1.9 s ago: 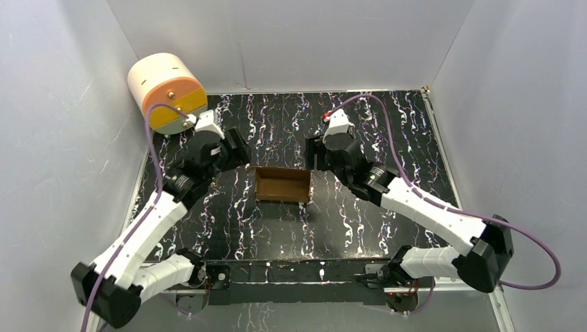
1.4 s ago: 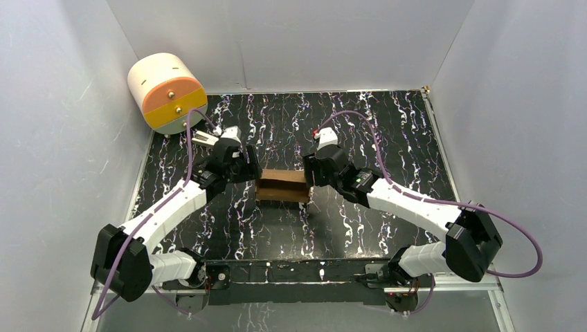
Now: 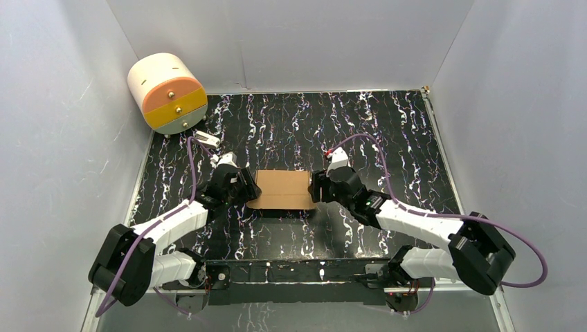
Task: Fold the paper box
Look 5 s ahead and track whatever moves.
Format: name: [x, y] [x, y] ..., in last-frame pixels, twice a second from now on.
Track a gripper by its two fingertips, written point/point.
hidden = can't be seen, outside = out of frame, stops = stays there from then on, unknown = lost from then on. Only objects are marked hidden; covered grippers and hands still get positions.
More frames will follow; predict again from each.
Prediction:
robot's left gripper: [248, 194]/[260, 191] [248, 194]/[260, 191] [254, 194]/[262, 191] [249, 193]/[263, 188] [239, 192]/[256, 184] [241, 193]/[258, 185] [243, 194]/[259, 186] [233, 181]/[249, 173] [226, 178]/[244, 170] [219, 168]/[238, 162] [221, 169]/[241, 165]
robot's right gripper: [309, 188]/[325, 183] [308, 190]/[320, 187] [308, 191]/[319, 189] [296, 191]/[312, 177] [281, 216]/[289, 193] [286, 209]/[289, 187] [286, 206]/[287, 188] [285, 196]/[286, 191] [283, 196]/[283, 195] [284, 182]/[284, 182] [283, 183]/[283, 182]

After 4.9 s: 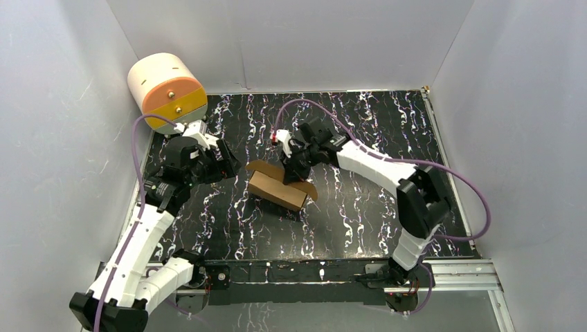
robot's left gripper: [220, 168]/[241, 164] [224, 168]/[245, 165] [226, 168]/[247, 167] [228, 170]/[249, 171] [236, 177]/[252, 176] [243, 183]/[253, 182] [250, 185]/[255, 184] [254, 186]/[259, 185] stops
robot's right gripper: [283, 182]/[284, 182] [281, 180]/[282, 178] [282, 171]/[288, 161] [303, 175]/[315, 163] [307, 171]/[317, 163] [308, 174]/[314, 169] [306, 176]/[311, 173] [304, 176]/[308, 175] stops

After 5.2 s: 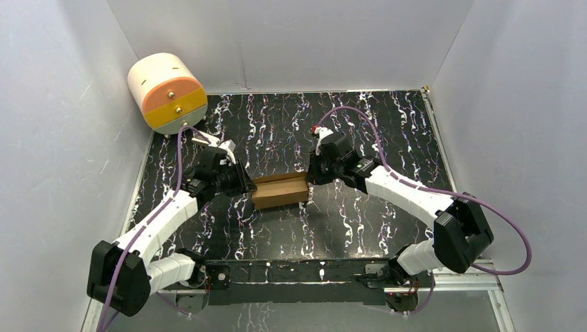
robot's left gripper: [253, 188]/[257, 187] [253, 189]/[257, 189] [249, 191]/[258, 188] [249, 184]/[254, 180] [255, 192]/[257, 191] [255, 196]/[258, 195] [244, 203]/[253, 195] [251, 204]/[261, 194] [257, 204]/[262, 199] [258, 204]/[261, 201] [267, 193]/[270, 191]
robot's right gripper: [306, 178]/[307, 178] [306, 179]/[307, 179] [307, 180]/[308, 179] [308, 179]/[309, 179] [309, 180]/[310, 180] [308, 184]/[317, 181] [307, 176]/[321, 171] [304, 175]/[314, 173] [305, 182]/[311, 181] [308, 183]/[313, 182] [318, 181]/[322, 181]

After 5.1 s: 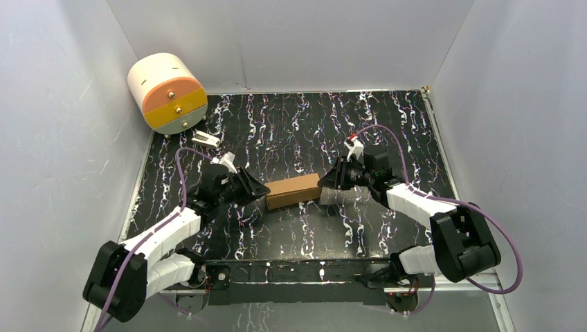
brown cardboard box: [293, 191] [292, 192] [291, 192] [290, 193] [289, 193] [289, 193] [290, 193] [290, 193] [290, 191] [291, 182] [293, 173]
robot's left gripper: [264, 192]/[269, 189] [265, 198]/[270, 193] [263, 199]/[264, 198] [262, 198]/[262, 196] [261, 198]/[262, 196] [248, 199]/[254, 193] [246, 170]/[265, 171] [277, 165]/[294, 182] [290, 178]/[300, 195] [295, 173]/[299, 184] [299, 165]/[299, 175]
robot's right gripper: [318, 182]/[323, 182] [318, 183]/[323, 183] [318, 186]/[322, 186] [318, 185]/[322, 186] [318, 186]/[321, 186] [321, 183]/[328, 182] [335, 165]/[355, 155] [359, 169]/[386, 157] stops

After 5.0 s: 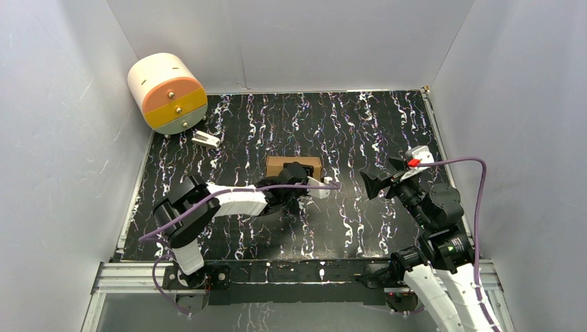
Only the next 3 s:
robot's left gripper: [299, 165]/[299, 175] [299, 174]/[299, 194] [302, 165]/[309, 189] [252, 136]/[276, 146] [190, 155]/[217, 150] [179, 176]/[205, 172] [173, 177]/[200, 173]
robot's right gripper: [362, 169]/[389, 157] [363, 169]/[391, 157] [365, 168]/[393, 157] [368, 166]/[397, 157] [376, 165]/[407, 159] [382, 166]/[414, 163] [383, 165]/[414, 162]

